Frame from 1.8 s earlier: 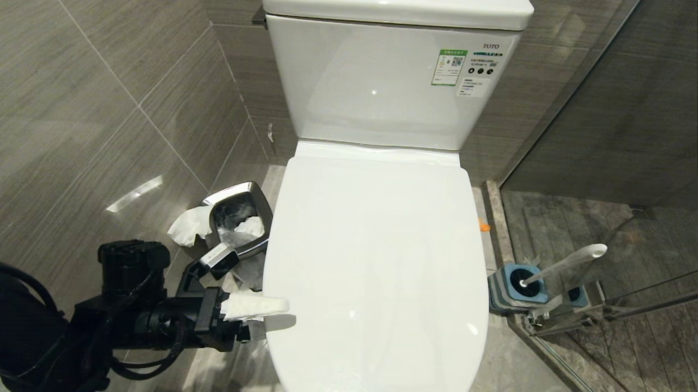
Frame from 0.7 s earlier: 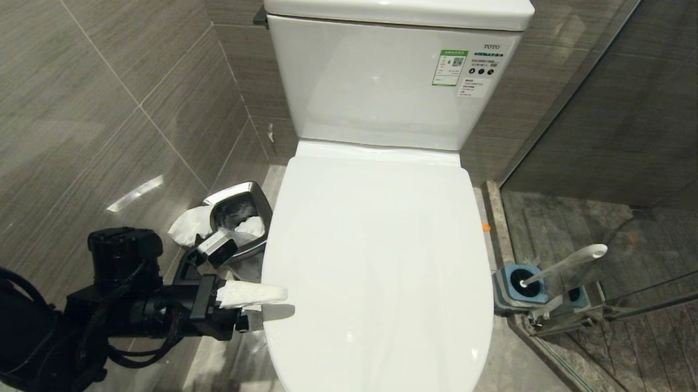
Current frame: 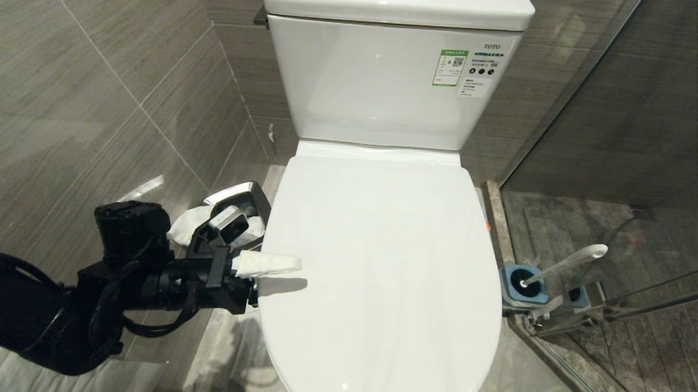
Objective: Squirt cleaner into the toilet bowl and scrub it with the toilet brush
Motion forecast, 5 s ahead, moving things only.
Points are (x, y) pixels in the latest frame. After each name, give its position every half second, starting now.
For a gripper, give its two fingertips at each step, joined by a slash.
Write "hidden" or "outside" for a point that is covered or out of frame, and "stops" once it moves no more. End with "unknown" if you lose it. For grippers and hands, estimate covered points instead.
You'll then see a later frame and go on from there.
white toilet lid and seat: (380, 287) (383, 286) (384, 283) (387, 273) (389, 264) (391, 246) (394, 226) (395, 210) (398, 196) (401, 163) (404, 127)
robot's left gripper: (306, 288)/(301, 261) (302, 264)/(294, 230) (296, 255)/(285, 219) (297, 238)/(278, 194) (296, 232)/(274, 185) (296, 220)/(271, 171) (295, 203)/(267, 146) (292, 196)/(258, 124) (291, 189)/(250, 105) (292, 171)/(246, 79) (290, 144)/(233, 29)

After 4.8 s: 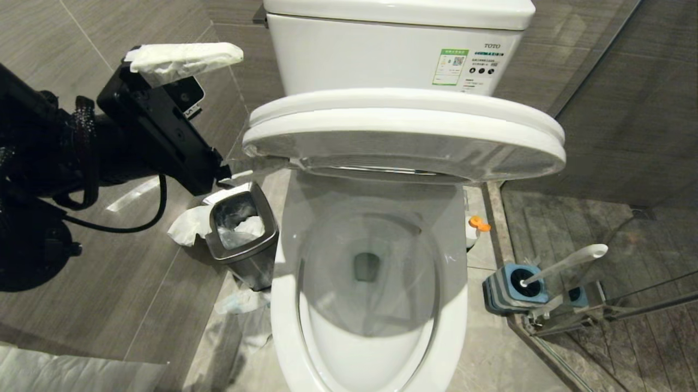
white toilet lid and seat: (404, 135) (405, 116) (407, 97) (407, 80) (405, 73) (405, 68) (404, 61) (401, 49) (400, 42) (399, 37) (399, 36)
robot's left gripper: (291, 152)/(237, 41) (289, 133)/(230, 12) (297, 114)/outside (297, 90)/outside (294, 65)/outside (297, 67)/outside (302, 69)/outside (307, 47)/outside (312, 34)/outside (322, 34)/outside (328, 38)/outside

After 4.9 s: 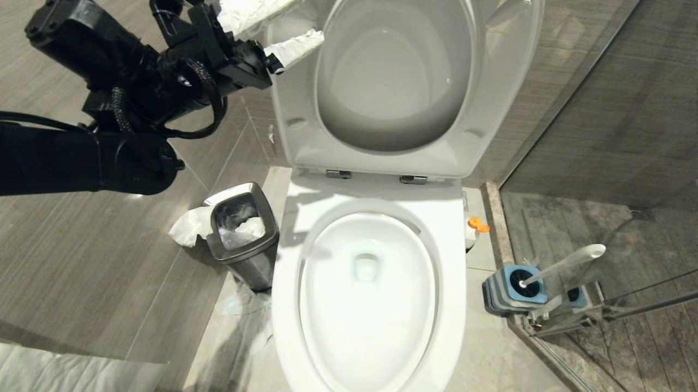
robot's left gripper: (326, 37)/outside (330, 43)/(327, 17) (323, 45)/(325, 21) (324, 50)/(333, 36) (323, 61)/(341, 58) (323, 63)/(340, 55) (319, 39)/(327, 7) (310, 2)/outside outside (273, 21)/outside (238, 13)/outside

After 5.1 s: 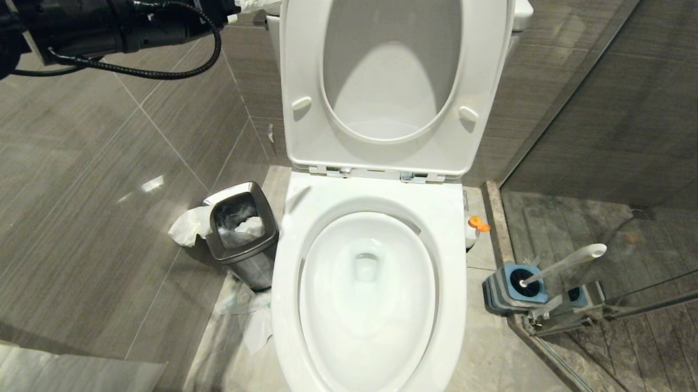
robot's left gripper: (236, 10)/outside outside outside outside outside stops

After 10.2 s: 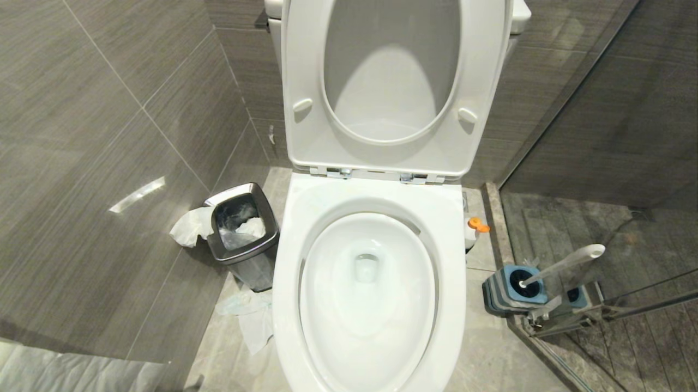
white toilet lid and seat: (394, 37) (396, 30) (401, 15) (408, 4) (415, 0) (422, 0) (425, 0) stops
robot's right gripper: outside outside outside outside outside outside outside outside outside outside (596, 271)/(597, 271)

